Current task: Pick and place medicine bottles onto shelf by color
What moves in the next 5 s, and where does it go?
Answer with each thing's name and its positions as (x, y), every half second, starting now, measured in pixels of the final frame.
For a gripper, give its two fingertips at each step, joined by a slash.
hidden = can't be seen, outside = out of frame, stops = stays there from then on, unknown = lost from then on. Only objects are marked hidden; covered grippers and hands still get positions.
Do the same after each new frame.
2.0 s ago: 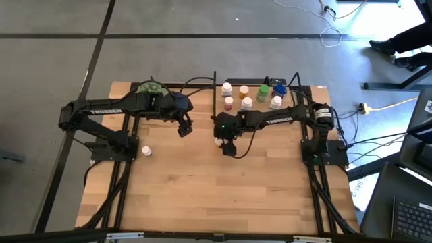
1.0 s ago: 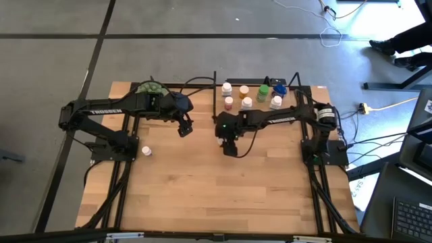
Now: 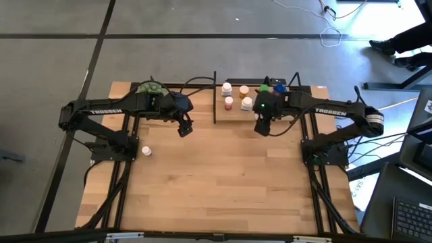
orange pill bottle with white cap: (258, 117) (261, 111) stops
robot's left gripper: (188, 108)/(194, 121) (188, 108)/(194, 121) (188, 108)/(194, 121) (188, 108)/(194, 121) (188, 108)/(194, 121) (188, 109)/(194, 122) (172, 126)/(178, 137) (149, 140)/(160, 149) (145, 143)/(155, 153) (139, 146)/(148, 156) (141, 146)/(150, 155)
robot's right gripper: (257, 121)/(260, 113) (256, 114)/(261, 107) (258, 110)/(263, 104) (258, 111)/(263, 104) (259, 110)/(264, 102) (257, 108)/(263, 100) (250, 110)/(254, 100) (245, 125)/(244, 113) (245, 125)/(244, 113) stops

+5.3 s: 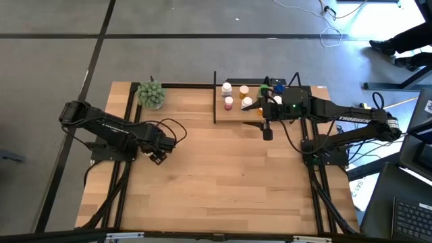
robot's left gripper: (142, 146)/(150, 154) (145, 149)/(150, 155) (157, 150)/(162, 154) (185, 133)/(190, 138) (218, 115)/(222, 120) (225, 110)/(228, 116) (227, 108)/(229, 114) (228, 111)/(231, 116) (228, 109)/(230, 115) (228, 110)/(230, 116) (231, 123)/(233, 129)
robot's right gripper: (243, 122)/(242, 110) (243, 122)/(242, 110) (249, 122)/(248, 110) (253, 129)/(252, 116) (260, 130)/(259, 118) (261, 131)/(260, 119) stops

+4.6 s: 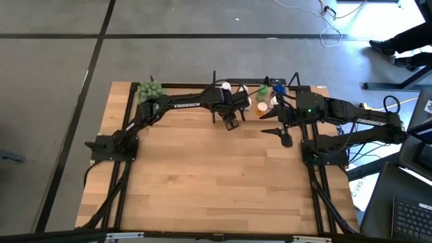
robot's left gripper: (228, 111)/(231, 117) (230, 127)/(232, 133) (224, 138)/(226, 144) (223, 141)/(224, 147) (223, 141)/(225, 147) (223, 141)/(225, 147) (223, 140)/(225, 146) (224, 142)/(226, 148) (224, 140)/(226, 148) (224, 140)/(226, 148) (221, 131)/(223, 140)
robot's right gripper: (261, 131)/(260, 119) (265, 130)/(263, 118) (269, 133)/(266, 120) (270, 137)/(267, 124) (273, 140)/(270, 128) stops

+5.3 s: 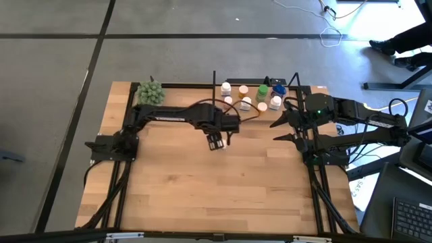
robot's left gripper: (213, 124)/(215, 133) (189, 123)/(194, 131) (180, 124)/(184, 133) stops
robot's right gripper: (273, 139)/(270, 128) (273, 139)/(270, 127) (273, 139)/(270, 127) (268, 135)/(265, 123) (245, 138)/(244, 127) (233, 142)/(232, 132) (228, 144)/(226, 134) (225, 146)/(224, 136) (226, 147)/(224, 138) (224, 148)/(222, 139) (224, 148)/(222, 141)

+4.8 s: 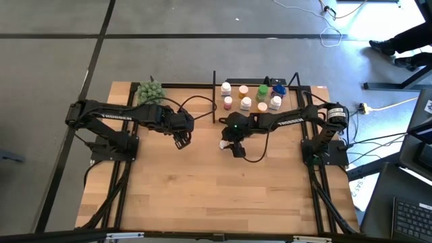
small white medicine bottle: (223, 144) (223, 145) (223, 145) (223, 136) (226, 119) (230, 113) stops
robot's right gripper: (224, 148)/(222, 140) (224, 148)/(222, 141) (223, 147)/(222, 141) (222, 138)/(222, 131) (225, 120)/(226, 114) (229, 115)/(230, 108) (230, 116)/(232, 109) stops

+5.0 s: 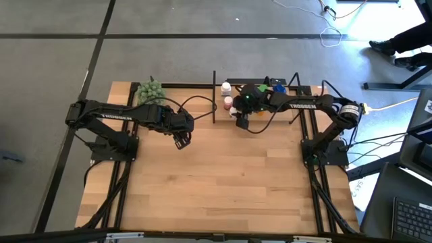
robot's left gripper: (180, 124)/(184, 132) (180, 124)/(184, 132) (180, 124)/(184, 132) (180, 124)/(184, 132) (173, 122)/(173, 122) (153, 112)/(154, 112) (143, 117)/(143, 117) (137, 122)/(137, 122) (152, 128)/(152, 128) (166, 138)/(166, 139) (171, 145)/(171, 145)
robot's right gripper: (232, 115)/(234, 107) (232, 112)/(234, 105) (231, 108)/(233, 100) (246, 101)/(247, 97) (274, 95)/(274, 95) (287, 104)/(288, 103) (291, 114)/(291, 114) (290, 117)/(290, 117) (276, 124)/(276, 124) (274, 135)/(274, 135) (274, 139)/(274, 139)

